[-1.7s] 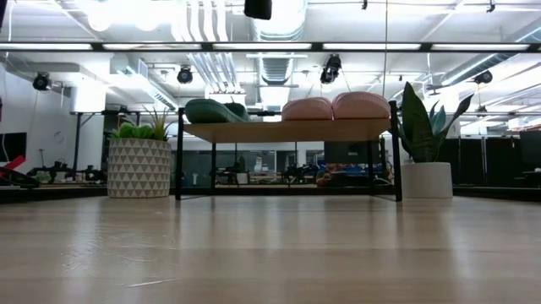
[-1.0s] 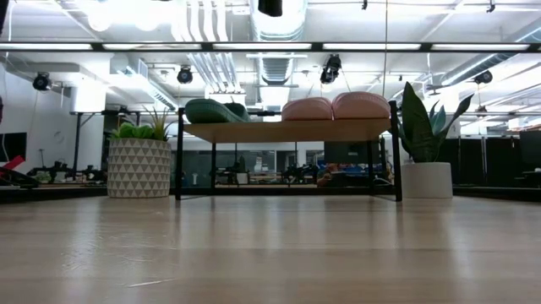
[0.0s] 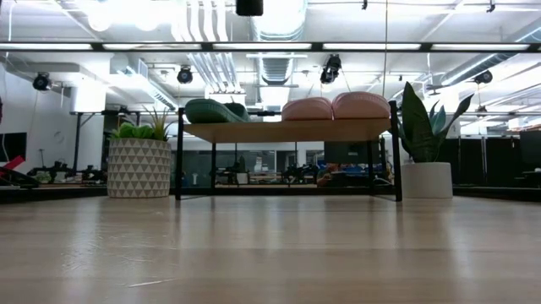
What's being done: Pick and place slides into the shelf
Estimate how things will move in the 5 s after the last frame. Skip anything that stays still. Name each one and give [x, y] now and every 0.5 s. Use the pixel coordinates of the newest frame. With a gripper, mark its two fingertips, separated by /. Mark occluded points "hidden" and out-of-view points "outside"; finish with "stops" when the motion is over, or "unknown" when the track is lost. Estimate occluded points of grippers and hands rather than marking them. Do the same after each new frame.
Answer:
dark green slide: hidden hidden [253, 0] [250, 0] [260, 0] [260, 0] [263, 0] [265, 1] [265, 2] hidden hidden

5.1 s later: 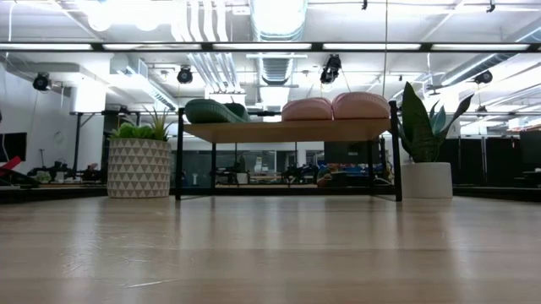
dark green slide: hidden hidden hidden hidden [263, 3] [298, 13] [305, 15] [306, 17] [307, 19] [310, 21] [313, 20]
robot's left gripper: outside outside outside outside outside [269, 9]/[269, 13] [276, 8]/[276, 11] [277, 5]/[277, 8] [277, 1]/[277, 5] outside/[280, 5] outside/[279, 16]
robot's right gripper: outside outside outside outside outside outside [315, 3]/[321, 2] [312, 13]/[317, 8] [315, 17]/[316, 16] [317, 15]/[317, 15] [317, 11]/[317, 11]

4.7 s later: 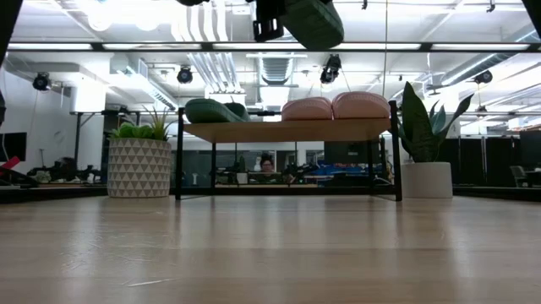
dark green slide: [311, 21] [314, 19] [317, 18] [305, 25] [278, 46] [270, 76] [263, 101] [260, 105] [258, 110] stops
robot's left gripper: outside/[280, 7] outside/[281, 21] outside/[287, 11] outside outside outside outside outside outside outside outside
robot's right gripper: [316, 13]/[316, 13] [317, 12]/[317, 12] [319, 11]/[319, 11] [309, 15]/[309, 15] [281, 39]/[281, 39] [271, 73]/[271, 73] [265, 92]/[265, 92] [261, 103]/[261, 103] [263, 106]/[263, 105] [267, 103]/[268, 99] [275, 44]/[279, 44]

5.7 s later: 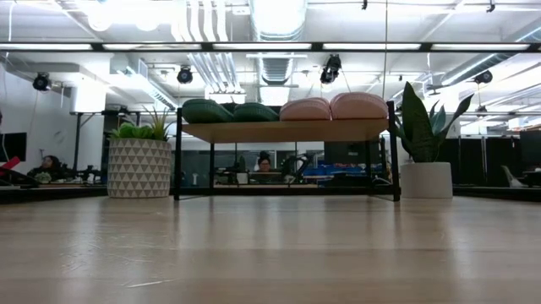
robot's left gripper: outside [153, 8]/[153, 8] [127, 40]/[127, 40] [129, 43]/[129, 43] [131, 45]/[131, 45] [131, 51]/[131, 51] [129, 50]/[129, 50] [129, 50]/[129, 50] [129, 62]/[129, 62] [126, 77]/[126, 77] [126, 77]/[126, 77]
robot's right gripper: outside [295, 6]/[296, 8] [296, 11]/[297, 13] outside [364, 40]/[362, 43] [314, 55]/[314, 55] [381, 41]/[381, 41] [424, 45]/[424, 45] [424, 75]/[424, 75] [423, 74]/[423, 74] [429, 62]/[429, 62]

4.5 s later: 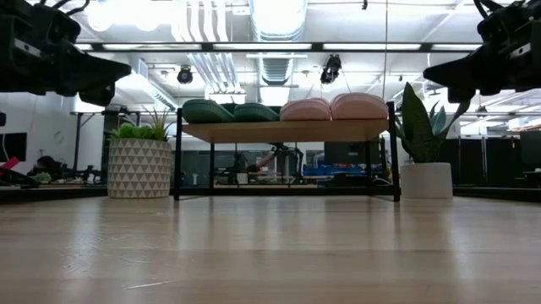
robot's right gripper: [423, 74]/[423, 74] [429, 62]/[429, 62] [429, 65]/[429, 65] stops

